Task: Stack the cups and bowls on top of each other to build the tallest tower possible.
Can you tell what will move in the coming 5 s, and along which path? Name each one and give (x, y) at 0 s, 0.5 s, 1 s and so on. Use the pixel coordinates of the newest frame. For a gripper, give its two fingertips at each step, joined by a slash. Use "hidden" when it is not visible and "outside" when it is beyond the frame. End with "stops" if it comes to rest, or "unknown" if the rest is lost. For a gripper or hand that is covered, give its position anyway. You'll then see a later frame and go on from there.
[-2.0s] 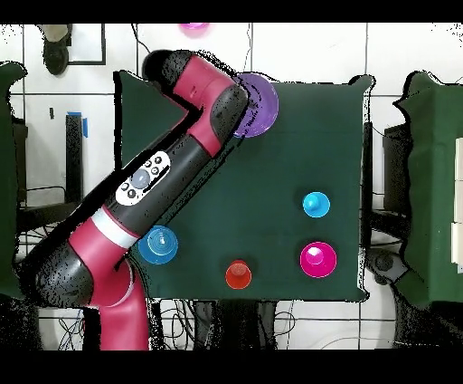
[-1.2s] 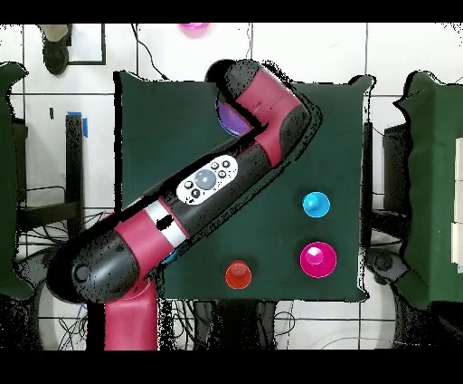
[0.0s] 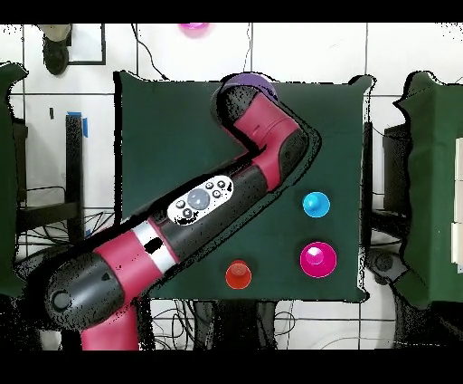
small blue cup: (316, 204) (316, 204) (316, 204) (316, 204) (316, 204) (316, 204) (316, 204) (316, 204) (307, 206) stops
gripper: (281, 143)/(296, 138) (278, 173)/(293, 171) (294, 201)/(310, 201) (308, 217)/(323, 218) (306, 224)/(320, 224) (296, 223)/(310, 222) (299, 215)/(312, 212) (294, 213)/(306, 209) (286, 214)/(297, 209) (287, 214)/(295, 210) (296, 208)/(296, 208)

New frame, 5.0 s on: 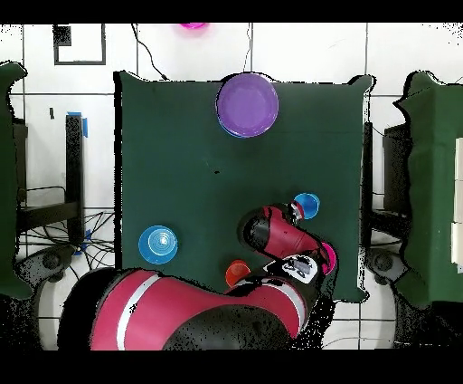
small blue cup: (307, 206) (305, 204) (296, 195) (286, 173) hidden hidden hidden hidden hidden hidden hidden
gripper: (296, 208)/(296, 208) (295, 207)/(295, 207) (286, 199)/(286, 199) (275, 178)/(275, 178) (270, 155)/(270, 155) (267, 147)/(267, 147) (267, 124)/(267, 124) (258, 80)/(258, 80) (239, 69)/(239, 69) (225, 78)/(225, 78) (218, 80)/(218, 80)

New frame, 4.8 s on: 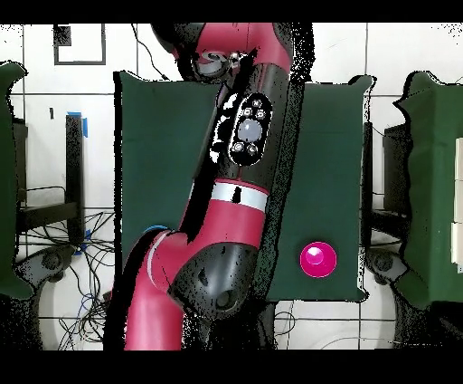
small blue cup: hidden hidden hidden hidden hidden hidden hidden hidden (258, 106) (255, 112) (252, 114)
gripper: (222, 80)/(222, 80) (216, 82)/(216, 82) (217, 86)/(217, 86) (219, 88)/(219, 88) (227, 90)/(227, 90) (236, 87)/(236, 87) (241, 88)/(241, 88) (244, 96)/(244, 96) (245, 108)/(245, 108) (243, 113)/(243, 113) (239, 113)/(239, 113)

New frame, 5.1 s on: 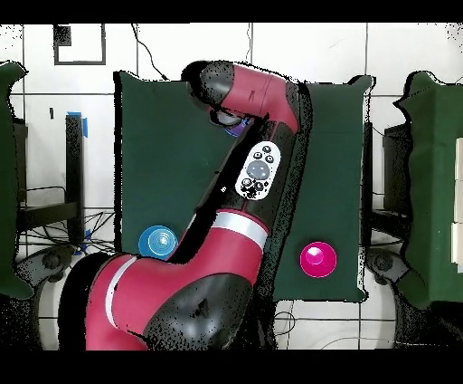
small blue cup: (251, 114) (250, 115) (248, 115) (247, 113) (250, 104) (252, 99) (253, 98) (253, 97) (252, 97) (253, 99) (253, 105)
gripper: (239, 113)/(239, 113) (236, 113)/(236, 113) (233, 114)/(233, 114) (232, 111)/(232, 111) (232, 100)/(232, 100) (235, 96)/(235, 96) (235, 95)/(235, 95) (235, 94)/(235, 94) (235, 93)/(235, 93) (235, 96)/(235, 96) (235, 103)/(235, 103)

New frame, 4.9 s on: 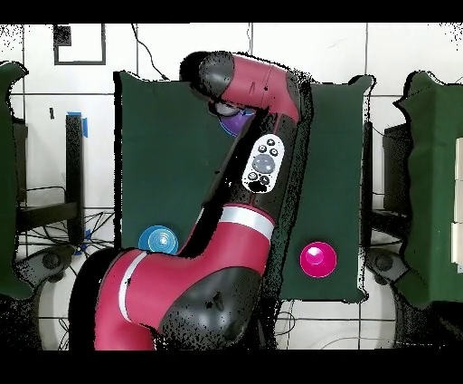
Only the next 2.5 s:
gripper: (235, 102)/(235, 102) (236, 107)/(236, 107) (236, 107)/(236, 107) (234, 107)/(237, 106) (228, 108)/(242, 106) (228, 108)/(242, 106)

